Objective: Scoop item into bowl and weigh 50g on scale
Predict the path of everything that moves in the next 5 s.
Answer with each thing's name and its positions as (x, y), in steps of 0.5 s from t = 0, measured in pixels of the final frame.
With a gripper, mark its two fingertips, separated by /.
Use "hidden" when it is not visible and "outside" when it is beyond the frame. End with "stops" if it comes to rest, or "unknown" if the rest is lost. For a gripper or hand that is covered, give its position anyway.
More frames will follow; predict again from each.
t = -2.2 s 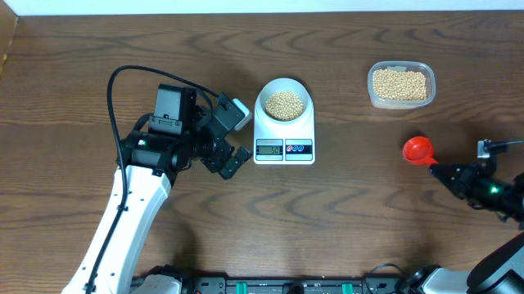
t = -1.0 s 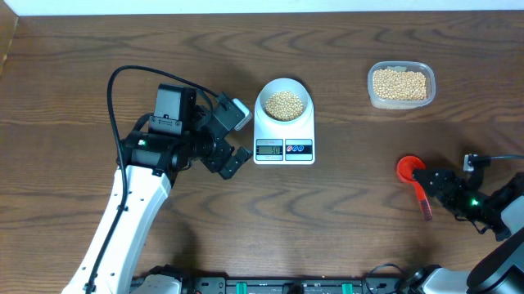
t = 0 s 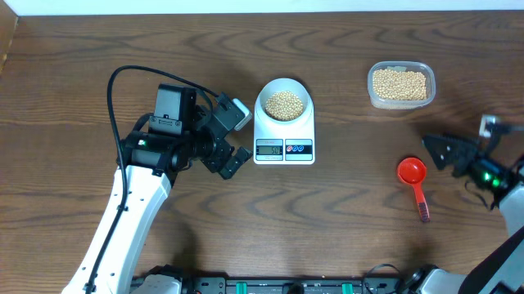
robot's right gripper: (423, 134)/(442, 133) (388, 100)/(416, 87) (386, 105)/(413, 98) (371, 114)/(398, 105) (348, 138)/(385, 119) (361, 161)/(406, 141) (366, 178)/(412, 159) (369, 179)/(415, 162) (369, 172)/(416, 157) (373, 167)/(420, 155) (380, 162)/(430, 152)

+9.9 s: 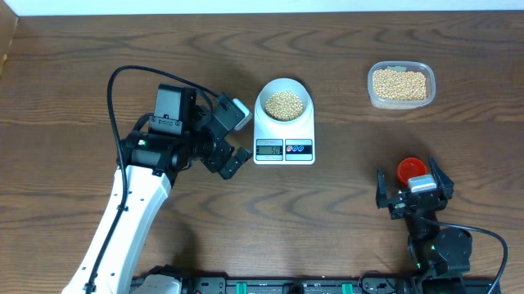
robot's left gripper: (223, 123)/(250, 154) (223, 124)/(250, 155) (228, 128)/(257, 155) (210, 146)/(247, 164) (189, 166)/(231, 183) (184, 178)/(227, 194) (188, 172)/(230, 187) (178, 176)/(220, 187) (173, 182)/(215, 190) (166, 181)/(208, 188) (163, 185)/(206, 191)

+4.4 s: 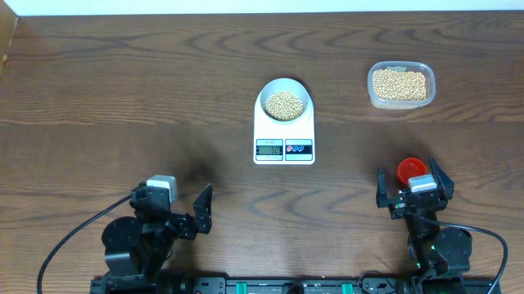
robot's left gripper: (167, 181)/(210, 188) (163, 185)/(206, 191) (159, 172)/(203, 179) (146, 167)/(192, 169) (143, 161)/(188, 162) (140, 162)/(185, 161) (140, 167)/(183, 163) (137, 169)/(179, 163) (136, 170)/(178, 163) (148, 166)/(191, 165) (148, 166)/(191, 165)

